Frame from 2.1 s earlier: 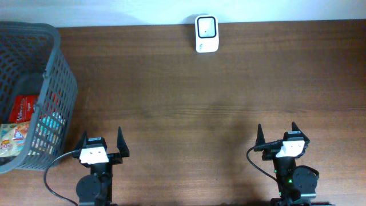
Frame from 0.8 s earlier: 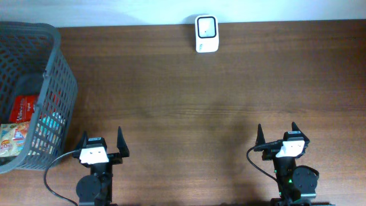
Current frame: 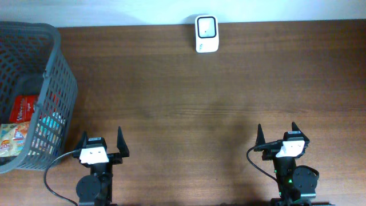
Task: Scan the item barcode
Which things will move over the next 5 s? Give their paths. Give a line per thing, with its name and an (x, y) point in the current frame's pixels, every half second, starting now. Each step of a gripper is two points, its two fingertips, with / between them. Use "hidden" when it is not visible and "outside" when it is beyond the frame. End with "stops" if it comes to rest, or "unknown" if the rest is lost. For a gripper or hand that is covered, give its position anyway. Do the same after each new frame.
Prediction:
teal tissue pack: (50, 123) (50, 123) (50, 123) (50, 123) (50, 123) (50, 123) (50, 123) (50, 123) (39, 111) (26, 70) (91, 61)
robot's left gripper: (87, 132)/(118, 128) (85, 125)/(118, 123) (84, 117)/(123, 124) (79, 90)/(118, 95) outside outside/(5, 85) (20, 127)/(36, 109) (41, 135)/(53, 122) (28, 112)/(28, 112) outside (114, 45)/(114, 45)

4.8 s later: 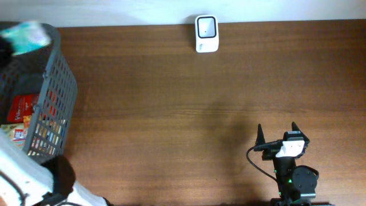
teal tissue pack: (26, 38) (165, 87) (184, 111) stops
orange tissue pack: (33, 121) (33, 121) (33, 121) (33, 121) (33, 121) (33, 121) hidden (68, 52) (201, 88) (211, 121) (211, 121)
robot's left gripper: (10, 40)/(10, 40) (172, 80)/(172, 80) (163, 94)/(184, 94) (1, 52)/(41, 32) outside/(6, 96) (26, 137)/(39, 122) (23, 116)/(23, 115) (81, 47)/(82, 47) (208, 97)/(208, 97) (193, 101)/(216, 105) (95, 33)/(132, 30)

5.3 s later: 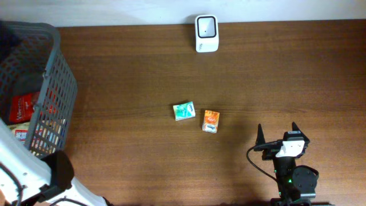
red snack bag: (33, 106) (33, 106) (33, 106) (33, 106) (33, 106) (38, 90) (45, 65) (53, 39) (162, 71) (225, 109) (225, 109)
robot's left gripper: outside/(9, 30) outside/(11, 77) (37, 116)/(45, 100) (39, 124)/(45, 108) (34, 117)/(40, 100) (41, 112)/(43, 105) (3, 83)/(3, 83) (64, 50)/(64, 50) (210, 93)/(210, 93) (220, 104)/(231, 105) (101, 55)/(137, 50)

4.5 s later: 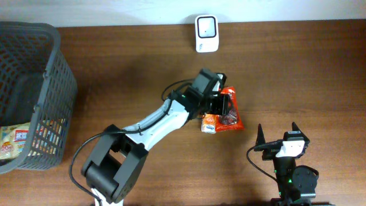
yellow wipes packet: (29, 138) (29, 138) (29, 138) (29, 138) (29, 138) (29, 138) (30, 138) (26, 134) (11, 84) (80, 89) (170, 110)
robot's left gripper: (220, 104)/(231, 105) (101, 55)/(137, 50) outside (10, 132)/(23, 113) (27, 136)/(39, 121) (32, 138)/(33, 137) (18, 142)/(37, 121) (28, 133)/(28, 133) outside (138, 39)/(138, 39) (176, 95)/(176, 95)

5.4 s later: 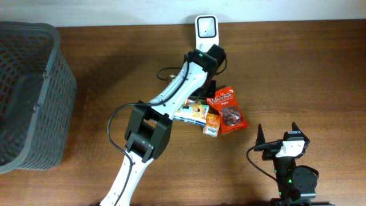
teal tissue pack: hidden (233, 124) (233, 124) (233, 124) (233, 124) (233, 124) (233, 124) (233, 124) (234, 125) (237, 127) (242, 132)
orange tissue pack: (212, 125) (230, 142) stops
red snack bag: (228, 110) (259, 116) (260, 117) (260, 117) (260, 117) (260, 117) (260, 118) (260, 118) (262, 117) (267, 118) (276, 121)
yellow wipes packet: (193, 102) (226, 106) (228, 101) (228, 101) (228, 101) (228, 101) (228, 101) (228, 101) (229, 101) (231, 99) (230, 94)
robot's left gripper: (202, 100)/(202, 100) (238, 107)/(238, 107) (187, 61)/(217, 63) (128, 72)/(164, 75) (115, 96)/(147, 90) (118, 90)/(148, 83) stops
robot's right gripper: (261, 125)/(292, 123) (261, 125)/(292, 123) (261, 125)/(292, 123) (261, 125)/(292, 123) (261, 125)/(292, 123) (241, 143)/(266, 120) (245, 97)/(269, 84) (210, 103)/(236, 96) (207, 108)/(231, 104) (218, 110)/(233, 109) (218, 91)/(220, 90)

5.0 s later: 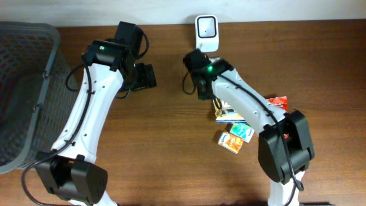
yellow wipes packet: (230, 94) (228, 95) (200, 94) (192, 94) (247, 98) (248, 96) stops
robot's left gripper: (119, 91)/(148, 83) (119, 91)/(148, 83) (119, 91)/(148, 84) (119, 91)/(148, 83) (119, 91)/(148, 83) (119, 91)/(148, 83) (119, 91)/(148, 83) (128, 91)/(157, 83) (216, 86)/(240, 87) (218, 94)/(240, 95) (217, 94)/(217, 94)
robot's right gripper: (218, 91)/(220, 90) (214, 98)/(228, 95) (199, 86)/(199, 86) (179, 96)/(179, 96) (239, 83)/(255, 84) (284, 49)/(314, 58) (302, 49)/(331, 62) stops

